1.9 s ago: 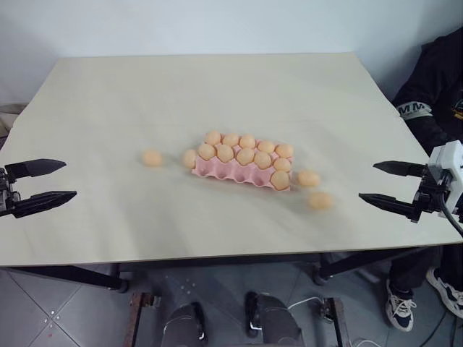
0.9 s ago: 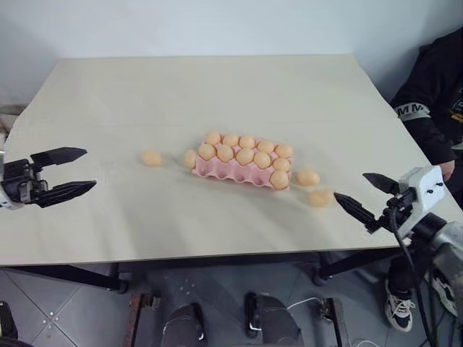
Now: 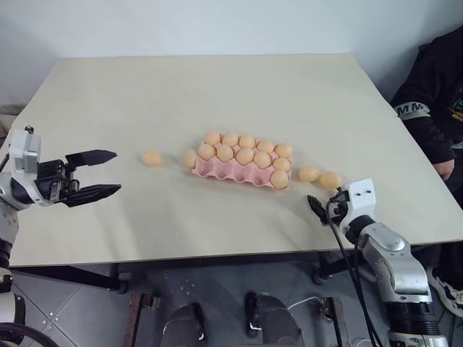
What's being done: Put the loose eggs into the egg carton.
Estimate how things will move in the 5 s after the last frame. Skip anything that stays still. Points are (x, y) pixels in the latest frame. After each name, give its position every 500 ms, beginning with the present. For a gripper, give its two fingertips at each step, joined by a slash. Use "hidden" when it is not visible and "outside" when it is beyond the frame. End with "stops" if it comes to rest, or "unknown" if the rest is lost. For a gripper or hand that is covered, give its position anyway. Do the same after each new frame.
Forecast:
light brown egg: (331, 180) (328, 184) (327, 180) (297, 174) (267, 168) (254, 166) (261, 173) (268, 175) (266, 174) stops
light brown egg: (152, 158) (152, 158) (152, 158) (153, 156) (154, 155) (152, 155) (151, 155) (156, 155) (161, 154) (158, 155) (152, 158)
left gripper: (117, 155)/(122, 186) (116, 157)/(120, 189) (116, 155)/(120, 189) (115, 155)/(119, 189) (114, 155)/(118, 189) (113, 158)/(117, 192) (116, 153)/(121, 187) (120, 147)/(125, 180) (129, 145)/(135, 176) stops
right gripper: (338, 189)/(307, 195) (339, 180)/(308, 187) (338, 176)/(315, 180) (307, 169)/(285, 176) (277, 163)/(256, 172) (263, 160)/(243, 171) (269, 160)/(243, 179) (324, 150)/(299, 174) (406, 176)/(378, 202) (373, 165)/(346, 184) (326, 153)/(302, 160)

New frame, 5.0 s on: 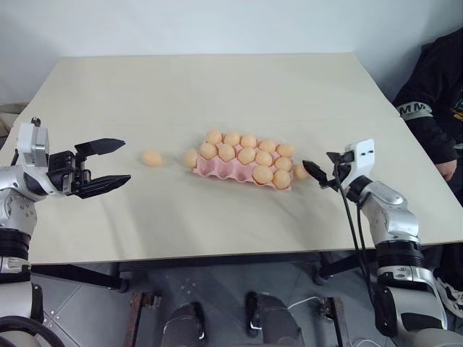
pink egg carton: (244, 163) (242, 162) (247, 160) (260, 151) (259, 153) (257, 155) (256, 157) stops
light brown egg: (263, 174) (261, 174) (264, 173) (273, 171) (271, 171) (269, 171) (266, 172) stops
light brown egg: (302, 171) (305, 165) (308, 168) (315, 175) (314, 175) (313, 174) (312, 174) (310, 173) (311, 170) (314, 166) (320, 151)
light brown egg: (191, 158) (189, 158) (192, 158) (195, 158) (200, 158) (205, 158) (192, 166) (207, 175) (212, 174) stops
right gripper: (326, 153)/(302, 160) (313, 153)/(292, 162) (311, 156)/(291, 166) (319, 163)/(301, 174) (318, 161)/(300, 173) (318, 160)/(300, 172) (317, 160)/(299, 171) (319, 159)/(299, 170) (321, 160)/(302, 171) (325, 161)/(305, 169) (332, 148)/(311, 156)

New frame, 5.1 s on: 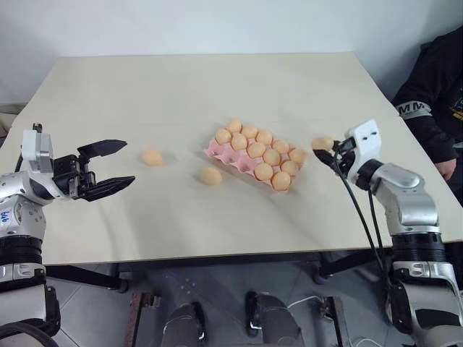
light brown egg: (323, 145) (271, 134) (240, 156) (234, 155) (229, 155) (228, 155) (227, 154) (227, 153) (231, 151) (242, 146) (243, 158)
light brown egg: (211, 176) (211, 173) (213, 172) (214, 171) (215, 171) (212, 171) (212, 169) (213, 167) stops
left gripper: (127, 143)/(136, 177) (129, 148)/(136, 182) (127, 153)/(135, 189) (126, 152)/(135, 188) (127, 151)/(135, 188) (128, 152)/(137, 188) (127, 153)/(136, 190) stops
right gripper: (334, 142)/(313, 150) (282, 129)/(263, 142) (255, 147)/(237, 163) (255, 140)/(236, 161) (258, 134)/(238, 159) (237, 127)/(215, 147) (230, 136)/(211, 152) (231, 141)/(215, 153) (236, 141)/(221, 151) (247, 137)/(232, 147) (250, 147)/(237, 155)

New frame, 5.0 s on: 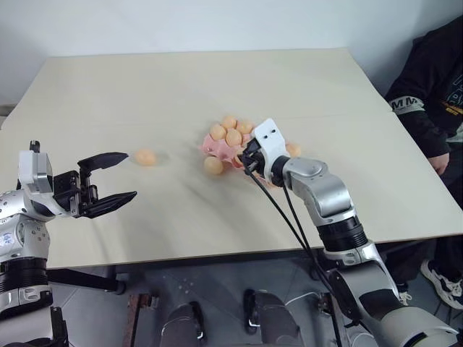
pink egg carton: (249, 153) (249, 153) (252, 154) (255, 154) (258, 153) (261, 154) (263, 154) stops
light brown egg: (258, 168) (258, 168) (261, 169) (264, 168) (267, 168) (270, 169) stops
light brown egg: (243, 158) (241, 160) (243, 160) (246, 160) (249, 160) (252, 160) (253, 160) stops
light brown egg: (213, 166) (213, 167) (216, 166) (219, 166) (222, 165) (225, 165) (226, 164) (226, 164) (227, 164) (229, 164) (221, 146)
light brown egg: (145, 158) (145, 158) (148, 157) (152, 155) (156, 155) (159, 154) (161, 153) (161, 153) (165, 155) (163, 154) hidden
left gripper: (129, 155)/(137, 192) (129, 154)/(137, 192) (130, 155)/(141, 190) (95, 148)/(120, 173) (90, 147)/(115, 165) (125, 130)/(145, 150) (155, 137)/(174, 155) (213, 145)/(226, 168) (221, 155)/(238, 173) (224, 158)/(237, 169) (216, 138)/(228, 154)
right gripper: (250, 147)/(237, 155) (248, 144)/(226, 164) (274, 145)/(258, 173) (338, 160)/(329, 194) (365, 156)/(350, 187) (354, 156)/(339, 189) (353, 162)/(336, 194) (354, 159)/(336, 191) (354, 163)/(335, 194) stops

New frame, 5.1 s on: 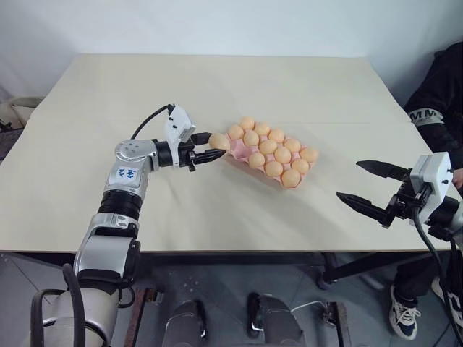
light brown egg: (219, 142) (236, 145) (237, 148) (242, 150) stops
light brown egg: hidden hidden hidden hidden (165, 153) (164, 153) (165, 154) (164, 153) (167, 146) (176, 135) (202, 122)
left gripper: (214, 134)/(226, 151) (231, 136)/(242, 153) (231, 140)/(244, 155) (231, 130)/(247, 151) (168, 118)/(190, 138) (121, 145)/(151, 156) (121, 157)/(151, 165) (141, 144)/(167, 152) (158, 135)/(182, 142) (169, 131)/(192, 136) (196, 114)/(218, 126)
right gripper: (356, 163)/(336, 193) (356, 165)/(336, 194) (364, 166)/(341, 196) (364, 166)/(341, 196) (355, 161)/(335, 191) (345, 157)/(330, 188) (340, 155)/(327, 185) (337, 157)/(324, 188) (340, 159)/(325, 190) (344, 157)/(329, 188) (350, 162)/(332, 192)

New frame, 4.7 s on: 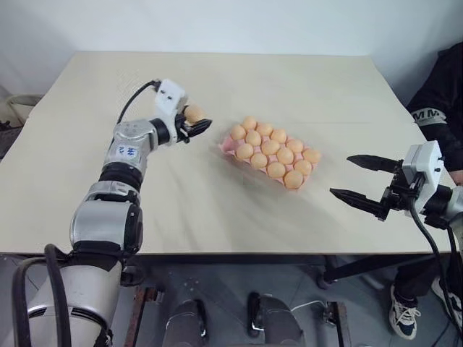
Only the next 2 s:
light brown egg: (194, 115) (207, 126) (221, 137) (225, 142) (224, 143)
left gripper: (189, 108)/(212, 121) (200, 119)/(222, 130) (211, 129)/(231, 139) (190, 122)/(208, 137) (145, 119)/(161, 142)
right gripper: (346, 159)/(330, 189) (353, 164)/(334, 194) (360, 168)/(338, 198) (365, 165)/(342, 195) (364, 157)/(344, 188)

